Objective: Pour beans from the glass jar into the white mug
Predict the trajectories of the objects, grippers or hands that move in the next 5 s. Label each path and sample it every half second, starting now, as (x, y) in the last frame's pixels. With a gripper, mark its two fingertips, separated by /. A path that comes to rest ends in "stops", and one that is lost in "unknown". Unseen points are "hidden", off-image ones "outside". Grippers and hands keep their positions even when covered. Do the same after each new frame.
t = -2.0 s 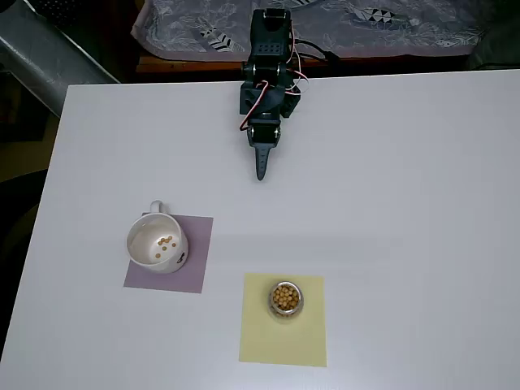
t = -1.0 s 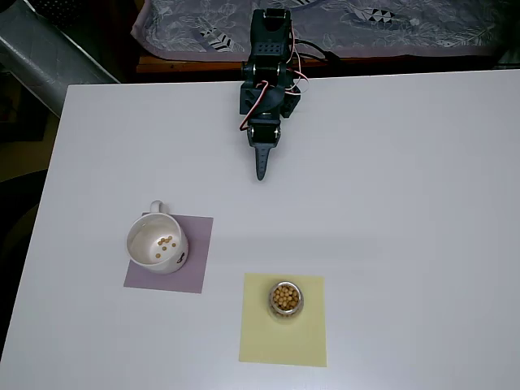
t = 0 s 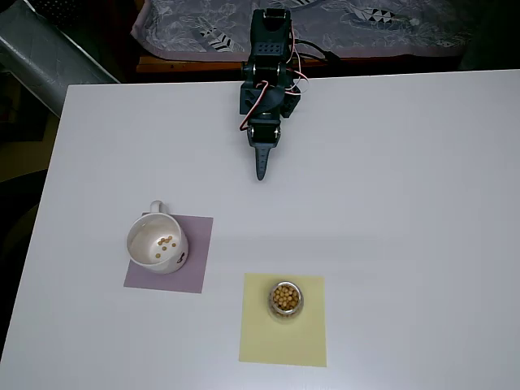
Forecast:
glass jar of beans: (285, 300) (285, 300) (285, 300) (285, 300) (285, 300) (285, 300) (277, 305) (269, 287) (236, 268) (208, 254) (201, 249)
gripper: (259, 183)/(259, 183) (252, 180)/(255, 185) (238, 183)/(296, 194) (246, 246)/(310, 250) (259, 287)/(319, 288) (264, 307)/(316, 307) (262, 320)/(298, 320) (260, 306)/(291, 307) (229, 284)/(251, 288) (198, 266)/(206, 272) (203, 265)/(206, 270)

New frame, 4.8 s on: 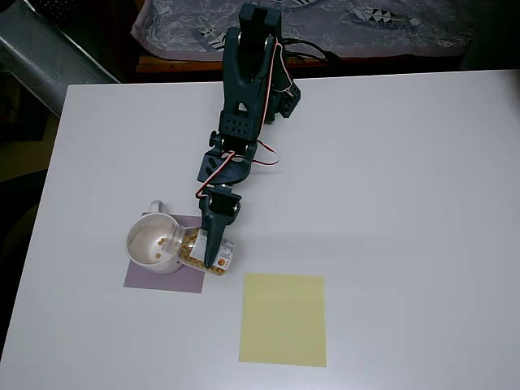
glass jar of beans: (201, 249) (200, 249) (198, 250) (196, 250) (194, 251) (193, 252) (192, 253) (194, 254) (203, 256) (238, 247) (269, 269)
gripper: (200, 263)/(204, 270) (203, 264)/(204, 270) (203, 264)/(199, 271) (203, 266)/(191, 272) (202, 268)/(184, 274) (201, 268)/(181, 273) (203, 269)/(181, 273) (203, 268)/(189, 278) (195, 268)/(204, 283) (229, 254)/(260, 261) (258, 284)/(291, 286)

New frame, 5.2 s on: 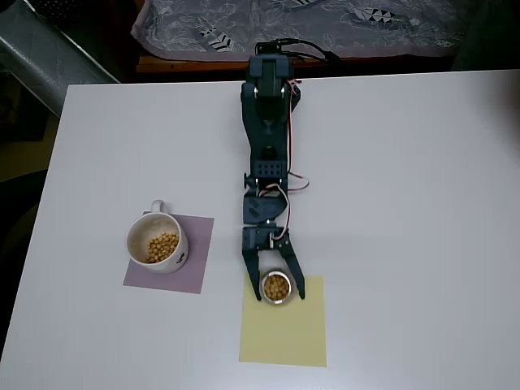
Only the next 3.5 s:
glass jar of beans: (277, 287) (284, 297) stops
gripper: (263, 302)/(298, 303) (265, 318)/(320, 318) (258, 263)/(331, 264) (238, 197)/(290, 186) (247, 182)/(251, 182) (262, 187)/(261, 193) (264, 184)/(264, 184) (264, 184)/(264, 184)

